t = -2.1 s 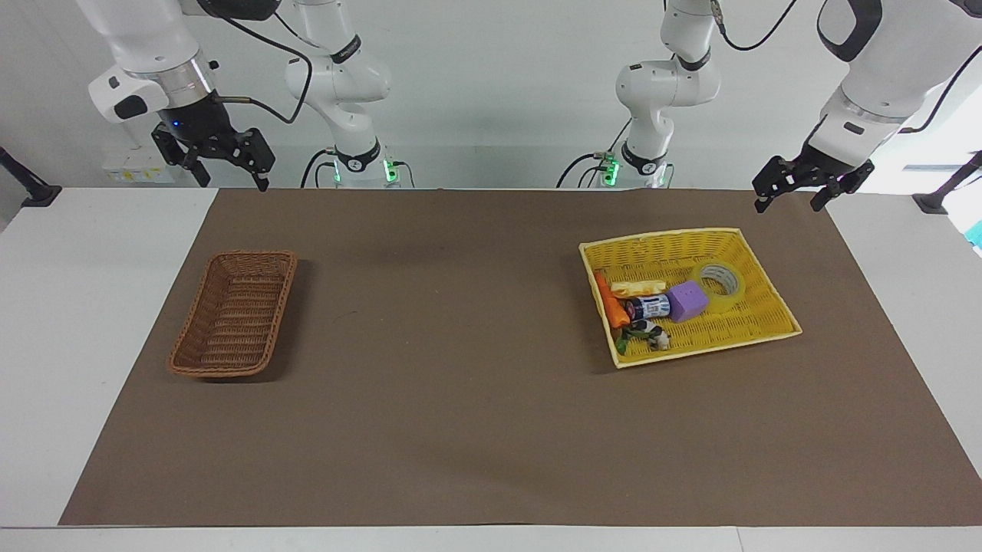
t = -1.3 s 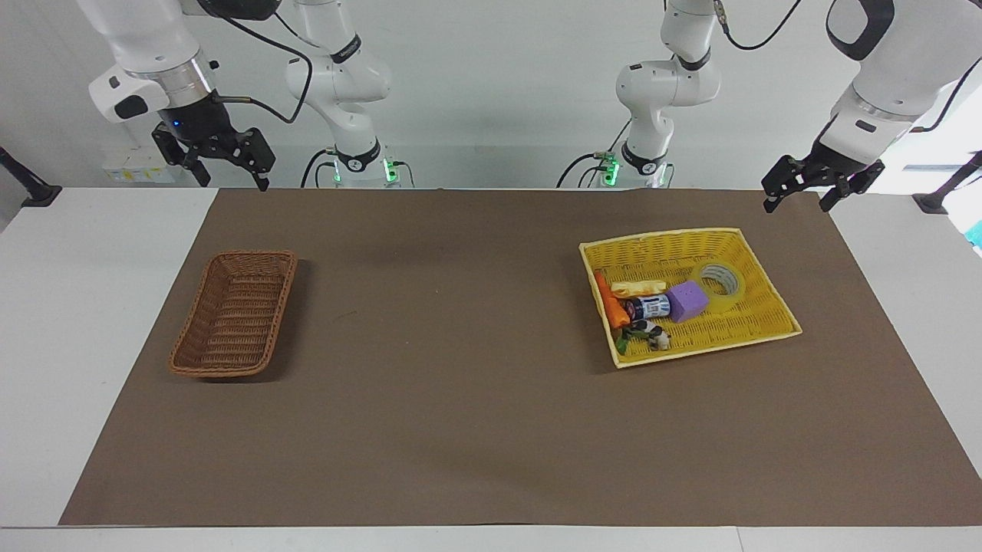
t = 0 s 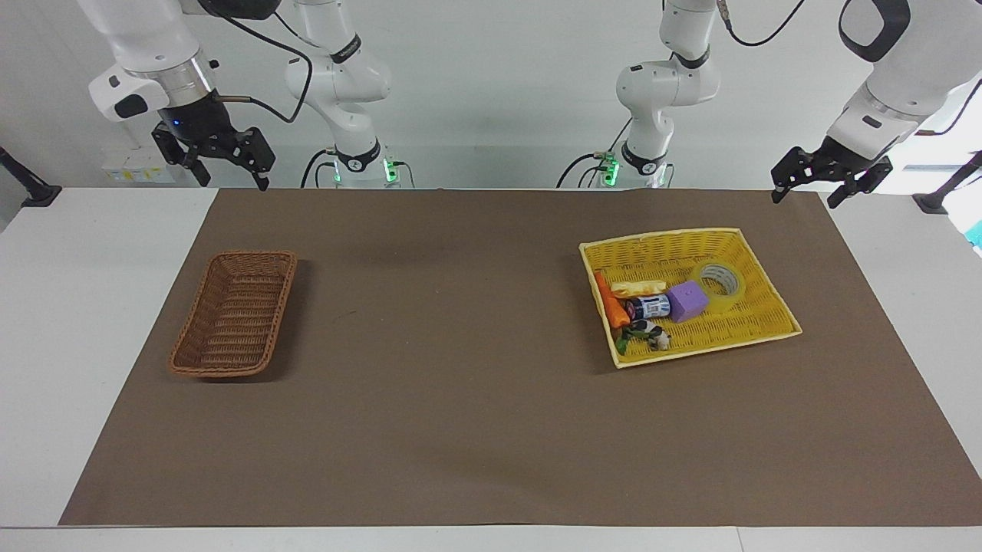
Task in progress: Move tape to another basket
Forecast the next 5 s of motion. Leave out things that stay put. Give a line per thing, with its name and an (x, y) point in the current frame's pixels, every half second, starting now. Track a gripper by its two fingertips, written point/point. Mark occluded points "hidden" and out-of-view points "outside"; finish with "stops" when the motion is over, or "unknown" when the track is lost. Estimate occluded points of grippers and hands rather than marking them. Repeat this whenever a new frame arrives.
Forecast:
yellow tape roll: (718, 285) (718, 285) (718, 285) (718, 285) (716, 282) (724, 271) (749, 260) (756, 239) (706, 221) (622, 215) (564, 212)
robot's left gripper: (779, 199)/(831, 204) (791, 214)/(840, 222) (746, 248)/(790, 256) (718, 274)/(754, 281) (721, 281)/(735, 283) (737, 277)/(747, 278) (767, 267)/(778, 268) (783, 242)/(795, 242) (720, 228)/(731, 227) (637, 225)/(648, 225) (581, 223)/(591, 225)
robot's right gripper: (208, 182)/(263, 186) (209, 182)/(263, 186) (209, 182)/(263, 186) (209, 182)/(263, 186) (209, 182)/(263, 186) (209, 181)/(264, 186) (235, 189)/(289, 186) (324, 192)/(371, 177) (416, 205)/(459, 185) (480, 212)/(520, 193) (494, 216)/(532, 196)

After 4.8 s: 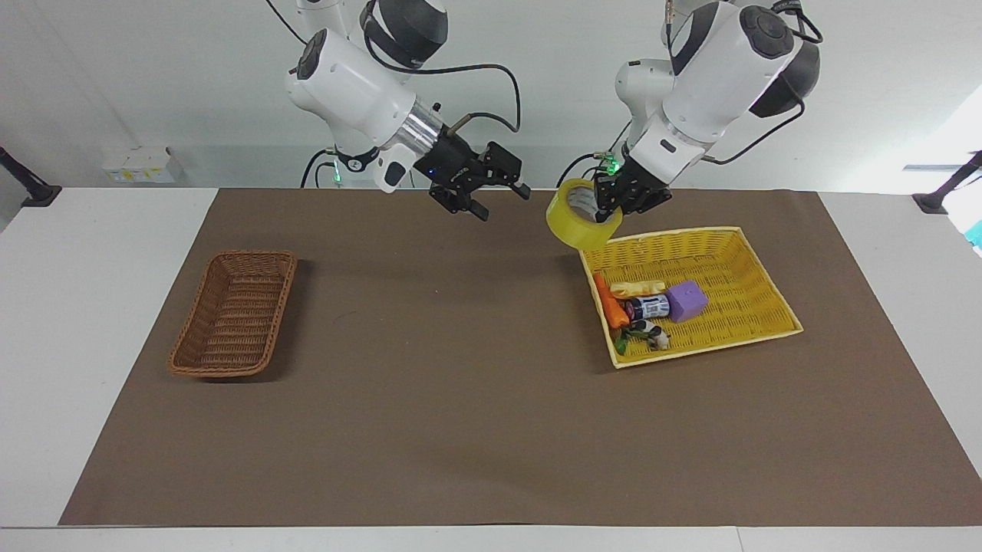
yellow tape roll: (583, 213) (539, 210) (526, 212) (522, 212) (517, 210) (503, 207) (429, 198) (315, 200) (245, 243) (234, 287) (239, 303)
robot's left gripper: (601, 221)/(611, 223) (556, 219)/(567, 221) (542, 221)/(552, 223) (539, 221)/(550, 223) (532, 212)/(557, 217) (527, 195)/(568, 198) (565, 207)/(605, 209) (683, 228)/(727, 231) (749, 232)/(801, 234) (764, 206)/(817, 208) (770, 202)/(824, 203)
robot's right gripper: (488, 215)/(526, 195) (494, 218)/(532, 197) (492, 221)/(530, 199) (500, 219)/(523, 206) (507, 217)/(510, 216) (503, 217)/(503, 217) (434, 209)/(434, 209) (309, 206)/(309, 206) (236, 247)/(236, 247) (232, 294)/(232, 294) (236, 308)/(236, 308)

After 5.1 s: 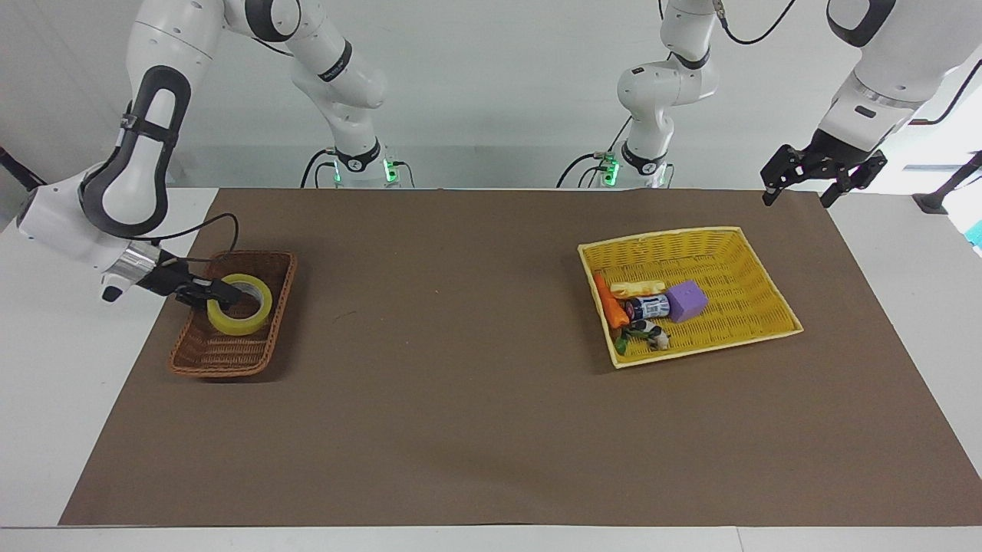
yellow tape roll: (239, 305) (242, 310) (241, 314) (230, 325) stops
robot's right gripper: (237, 309)/(237, 309) (231, 312)/(247, 308) (207, 313)/(237, 303) (191, 306)/(236, 295) (190, 277)/(244, 276) (257, 223)/(306, 232) (233, 176)/(283, 185) (233, 179)/(286, 184) (213, 169)/(268, 173) stops

